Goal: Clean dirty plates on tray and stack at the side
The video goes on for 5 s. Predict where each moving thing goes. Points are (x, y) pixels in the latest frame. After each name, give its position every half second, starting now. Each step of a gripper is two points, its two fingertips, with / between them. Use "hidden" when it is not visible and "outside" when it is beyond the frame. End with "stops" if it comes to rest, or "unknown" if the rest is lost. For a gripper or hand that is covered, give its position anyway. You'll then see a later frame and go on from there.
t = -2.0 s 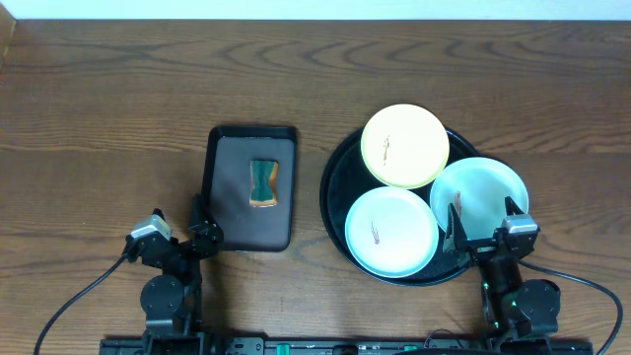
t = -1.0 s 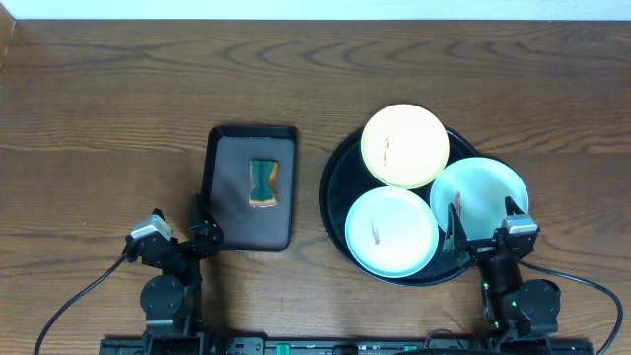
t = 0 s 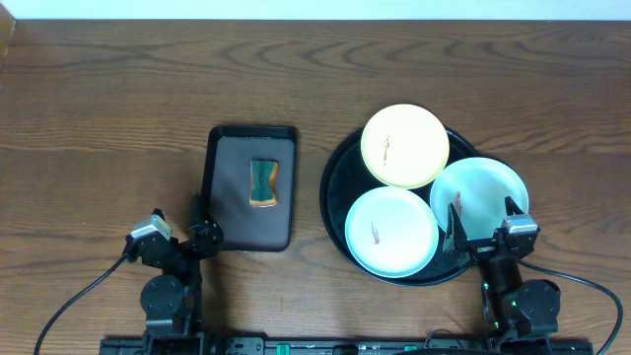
robot's left gripper: (161, 205)/(201, 196) (161, 205)/(201, 196) (161, 205)/(201, 196) (162, 205)/(202, 196) (174, 199)/(215, 196) (169, 158)/(214, 154) (186, 133)/(227, 122) (237, 164)/(265, 159) (260, 184)/(264, 184) (241, 174)/(269, 168) (255, 160)/(270, 158)
robot's right gripper: (451, 205)/(504, 199) (451, 205)/(504, 199) (453, 204)/(506, 199) (465, 196)/(519, 194) (463, 195)/(518, 190) (468, 145)/(530, 136) (434, 104)/(486, 101) (416, 121)/(458, 120) (416, 123)/(458, 121) (415, 117)/(458, 116) (415, 112)/(457, 110)

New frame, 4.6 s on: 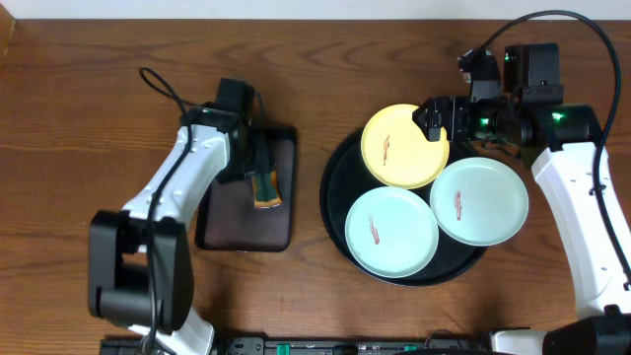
green and orange sponge: (265, 185) (265, 185) (264, 185) (264, 185) (266, 185) (267, 185) (268, 189) (263, 192) (266, 195) (274, 160) (281, 124)
robot's left gripper: (243, 159)/(270, 153) (257, 161)/(268, 159) (251, 158)/(269, 156) (254, 183)/(274, 178) (262, 193)/(264, 192) (255, 165)/(273, 162) (265, 175)/(267, 175) (250, 164)/(267, 161) (261, 183)/(267, 181) (265, 163)/(266, 162) (285, 114)/(287, 114)
robot's right gripper: (415, 114)/(458, 113) (416, 112)/(457, 110) (417, 113)/(456, 112) (417, 113)/(456, 112) (417, 113)/(456, 112) (416, 113)/(456, 112) (416, 113)/(456, 112) (418, 112)/(458, 110) (419, 112)/(459, 110) (426, 119)/(454, 120) (442, 136)/(458, 137)

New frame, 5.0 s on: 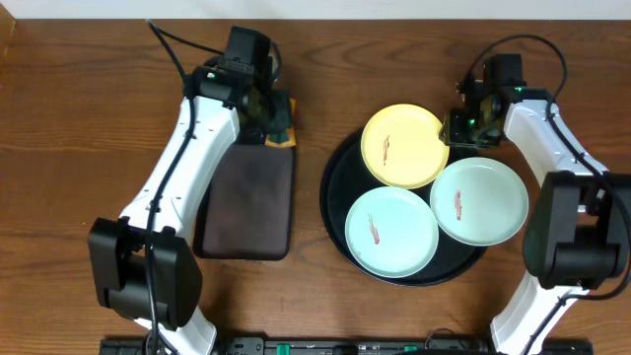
green and orange sponge: (281, 124) (332, 121) (387, 142) (381, 149) (381, 146) (382, 159) (373, 153) (347, 135) (270, 156) (240, 190) (240, 188)
yellow plate: (405, 146) (400, 145) (396, 147) (393, 151) (395, 151) (396, 153) (394, 151) (392, 147) (392, 149) (393, 145) (401, 126)
robot's left gripper: (285, 114)/(287, 114) (339, 115)/(341, 115) (390, 138)/(392, 139) (376, 147)/(378, 147) (374, 141)/(376, 141) (403, 172)/(405, 172) (358, 146)/(360, 146) (353, 114)/(354, 114) (263, 145)/(265, 145) (234, 167)/(257, 162) (226, 143)/(263, 135)
robot's right gripper: (442, 136)/(458, 137) (440, 148)/(440, 148) (437, 152)/(437, 152) (435, 155)/(435, 155) (437, 156)/(437, 156) (437, 156)/(437, 156) (436, 156)/(436, 156) (435, 157)/(435, 157) (435, 157)/(435, 157) (437, 147)/(437, 147) (447, 113)/(447, 113)

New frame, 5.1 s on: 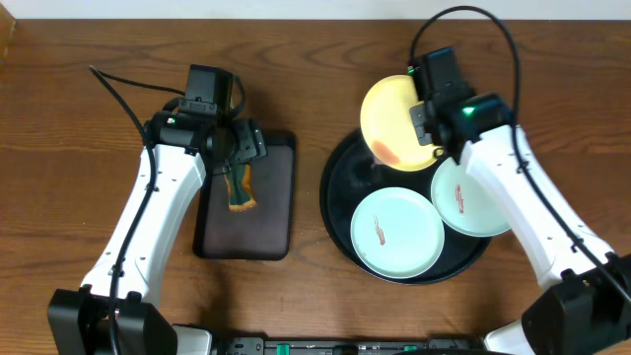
yellow plate: (402, 123) (401, 122) (409, 122) (426, 120) (452, 116) (478, 113) (542, 164) (586, 201) stops
mint green plate: (479, 192) (479, 192) (479, 192) (479, 192) (479, 192) (479, 192) (479, 192) (479, 192) (479, 192) (479, 192) (448, 157)
robot's right gripper: (447, 111)/(447, 111) (440, 106)/(440, 106) (428, 109)/(428, 109) (430, 108)/(430, 108) (454, 111)/(454, 111) (511, 126)/(511, 126) outside (615, 223)/(624, 237) (538, 175)/(559, 191) (521, 197)/(535, 205) (513, 173)/(513, 173)

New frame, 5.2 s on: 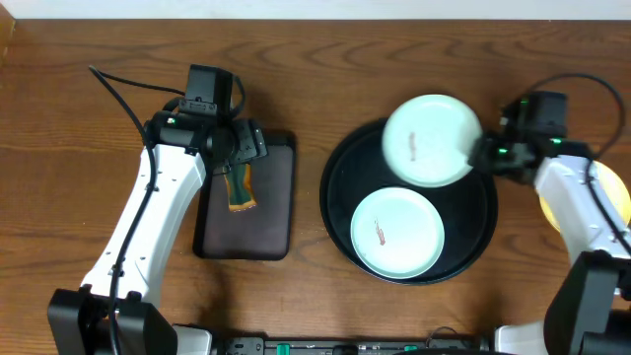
green and orange sponge: (240, 187) (240, 187) (240, 187) (239, 187) (245, 190) (247, 193) (249, 196) (249, 197) (259, 165) (323, 112) (370, 131)
mint green plate: (432, 140) (398, 142) stops
robot's left gripper: (225, 143)/(264, 135) (225, 143)/(264, 135) (229, 144)/(263, 137) (236, 166)/(250, 162) (239, 171)/(258, 167) (239, 197)/(255, 193) (243, 195)/(252, 193) (241, 181)/(252, 178) (252, 170)/(254, 169) (322, 95)/(324, 95) (374, 124)/(376, 124)
robot's right gripper: (475, 154)/(475, 154) (430, 162)/(440, 167) (444, 114)/(461, 114) (441, 117)/(460, 116) (441, 118)/(460, 117) (441, 116)/(460, 116) (440, 114)/(460, 114) (440, 112)/(461, 112) (441, 116)/(455, 116) (431, 147)/(443, 147) (436, 151)/(436, 151)

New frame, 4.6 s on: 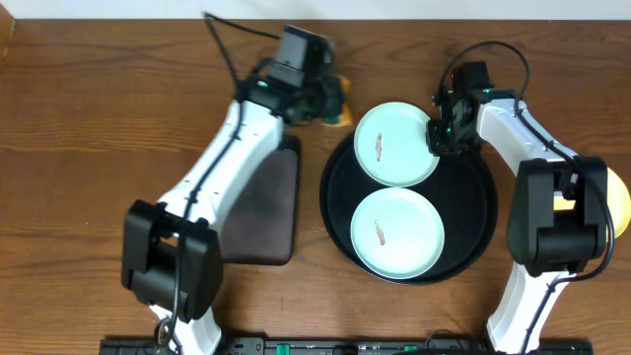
green and orange sponge: (338, 102) (378, 138) (380, 139) (382, 140) (382, 144) (378, 150) (376, 151) (375, 150) hidden (299, 138) (277, 167)
robot's left gripper: (340, 94)/(342, 94) (381, 132)/(383, 132) (396, 147)/(398, 147) (365, 130)/(367, 130) (412, 155)/(414, 155) (373, 142)/(375, 142) (370, 142)/(372, 143) (368, 142)/(370, 143) (353, 131)/(354, 132) (326, 100)/(328, 100) (272, 152)/(274, 152)
robot's right gripper: (433, 148)/(441, 148) (438, 153)/(438, 153) (442, 150)/(442, 150) (441, 151)/(441, 151) (443, 152)/(443, 152) (444, 154)/(444, 154) (419, 140)/(432, 139) (423, 148)/(423, 148) (429, 153)/(429, 153) (431, 153)/(431, 153) (427, 145)/(427, 145)

